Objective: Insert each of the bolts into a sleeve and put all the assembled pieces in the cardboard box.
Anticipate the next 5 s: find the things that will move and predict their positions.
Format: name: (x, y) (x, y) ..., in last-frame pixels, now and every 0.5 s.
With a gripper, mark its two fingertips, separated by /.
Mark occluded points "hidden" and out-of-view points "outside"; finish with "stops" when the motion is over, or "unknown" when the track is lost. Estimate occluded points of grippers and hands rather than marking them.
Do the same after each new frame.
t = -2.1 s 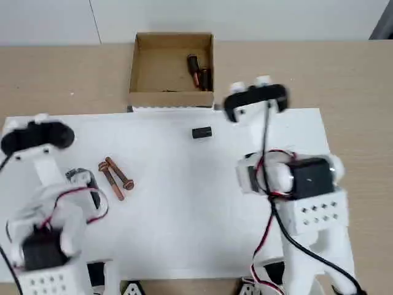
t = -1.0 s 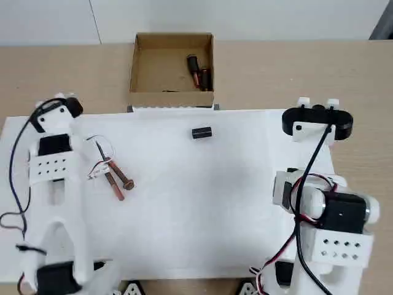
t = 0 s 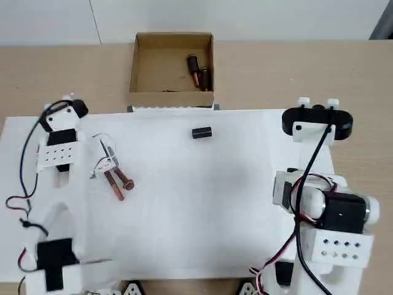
copper-colored bolt: (112, 181) (112, 182) (106, 185) (108, 178) (113, 172) (120, 168) (128, 165) (137, 169) (153, 170) (161, 170) (166, 172)
black sleeve: (292, 175) (292, 175) (292, 175) (292, 175) (285, 166) (273, 150) (258, 142) (233, 167) (212, 184) (182, 192) (183, 191)
left gripper: (93, 178)/(111, 149) (95, 179)/(116, 162) (97, 178)/(108, 171) (99, 167)/(110, 162) (104, 160)/(115, 156) (110, 156)/(121, 152) (116, 153)/(128, 150) (123, 156)/(136, 153) (138, 157)/(151, 152) (146, 156)/(160, 151) (150, 158)/(165, 154)
right gripper: (286, 176)/(299, 178) (286, 176)/(299, 178) (286, 176)/(299, 178) (286, 176)/(299, 178) (278, 167)/(292, 169) (265, 152)/(280, 153) (250, 145)/(265, 145) (226, 171)/(240, 167) (205, 188)/(219, 182) (177, 196)/(189, 187) (177, 195)/(189, 186)

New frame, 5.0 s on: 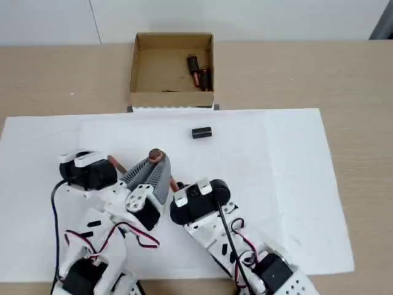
copper-colored bolt: (166, 172) (167, 173) (169, 174) (171, 183) (178, 189) (190, 184) (205, 167) (221, 149) (233, 135) hidden hidden
black sleeve: (183, 191) (182, 190) (181, 190) (176, 188) (178, 188) (189, 182) (204, 164) (220, 147) (232, 133) hidden hidden
left gripper: (150, 158)/(165, 154) (152, 159)/(167, 155) (154, 160)/(168, 156) (157, 170)/(171, 167) (163, 176)/(177, 179) (159, 171)/(176, 195) (141, 167)/(155, 182) (123, 163)/(134, 169) (109, 160)/(117, 159) stops
right gripper: (177, 195)/(189, 186) (176, 195)/(188, 186) (175, 194)/(187, 185) (171, 192)/(183, 182) (173, 192)/(184, 180) (181, 183)/(194, 172) (196, 165)/(210, 157) (211, 147)/(226, 142) (221, 127)/(237, 125) (210, 103)/(225, 100) (200, 79)/(213, 76)

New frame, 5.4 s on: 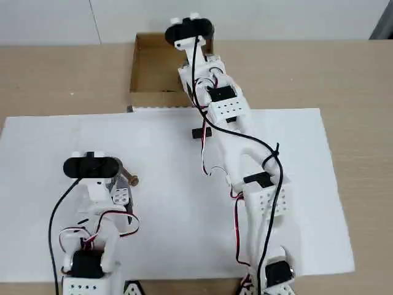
left gripper: (111, 161)/(119, 160) (111, 161)/(119, 160) (111, 161)/(119, 160) (111, 161)/(119, 160) (111, 161)/(119, 160) (111, 161)/(119, 160) (111, 161)/(119, 160) (111, 161)/(119, 160) (111, 161)/(119, 160) (104, 164)/(112, 163) (93, 168)/(101, 168)
right gripper: (191, 59)/(204, 57) (193, 79)/(205, 71) (196, 98)/(205, 86) (197, 115)/(205, 99) (196, 119)/(203, 105) (197, 128)/(201, 114) (197, 137)/(199, 123) (195, 135)/(196, 122) (208, 125)/(213, 116) (243, 140)/(253, 135) (287, 173)/(298, 174)

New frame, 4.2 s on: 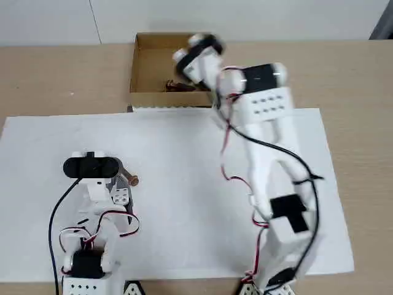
copper-colored bolt: (123, 171) (123, 171) (123, 171) (123, 171) (123, 171) (122, 171) (117, 174) (117, 171) (119, 165) (119, 160) (117, 157)
left gripper: (111, 161)/(119, 160) (100, 165)/(108, 165) (89, 170)/(97, 170) (88, 159)/(97, 153) (104, 170)/(118, 155) (108, 172)/(126, 164) (113, 182)/(126, 175) (118, 181)/(127, 174) (124, 173)/(129, 164) (126, 167)/(129, 157) (122, 163)/(128, 154)
right gripper: (217, 119)/(225, 112) (260, 153)/(271, 151) (304, 187)/(316, 190) (303, 192)/(316, 196) stops

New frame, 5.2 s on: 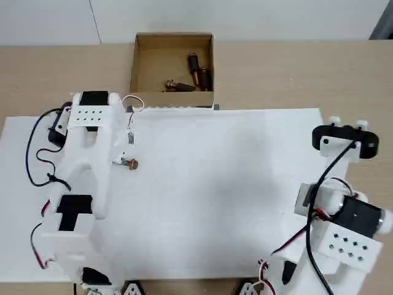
copper-colored bolt: (119, 162) (119, 162) (119, 162) (119, 162) (119, 162) (119, 162) (119, 161) (122, 159) (131, 151) (136, 146) hidden
left gripper: (122, 163)/(131, 141) (119, 151)/(136, 131) (109, 136)/(136, 132) (98, 137)/(122, 143) (97, 139)/(115, 160) (109, 145)/(119, 168) (118, 152)/(123, 170) (126, 156)/(128, 169) (136, 148)/(137, 160) (145, 137)/(147, 147) (151, 123)/(157, 129)
right gripper: (303, 192)/(315, 196) (301, 190)/(313, 194) (281, 174)/(295, 175) (280, 174)/(294, 175) (278, 177)/(292, 177) (278, 178)/(291, 179) (278, 178)/(291, 179) (278, 178)/(291, 179) (278, 178)/(291, 179) (280, 177)/(294, 177) (287, 173)/(301, 173)

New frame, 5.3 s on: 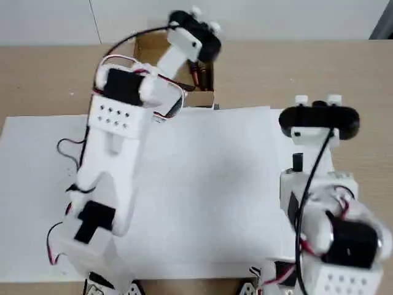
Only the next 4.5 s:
copper-colored bolt: hidden (159, 144) (154, 163) (150, 183) (151, 186) (151, 168) (153, 156) (160, 156) (160, 156) (167, 160)
black sleeve: (298, 163) hidden (321, 170) (284, 163) (243, 161) (222, 166) (205, 171) (187, 175) (189, 180) (189, 181)
left gripper: (155, 114)/(163, 118) (153, 129)/(165, 133) (150, 154)/(163, 158) (143, 173)/(157, 175) (143, 175)/(157, 174) (138, 158)/(152, 155) (137, 148)/(151, 143) (141, 149)/(156, 143) (141, 149)/(156, 143) (148, 152)/(163, 146)
right gripper: (290, 170)/(305, 170) (299, 188)/(315, 191) (308, 183)/(323, 186) (276, 167)/(291, 167) (236, 165)/(250, 162) (215, 170)/(229, 165) (199, 175)/(212, 169) (182, 180)/(194, 171) (184, 186)/(196, 176) (184, 186)/(195, 177)

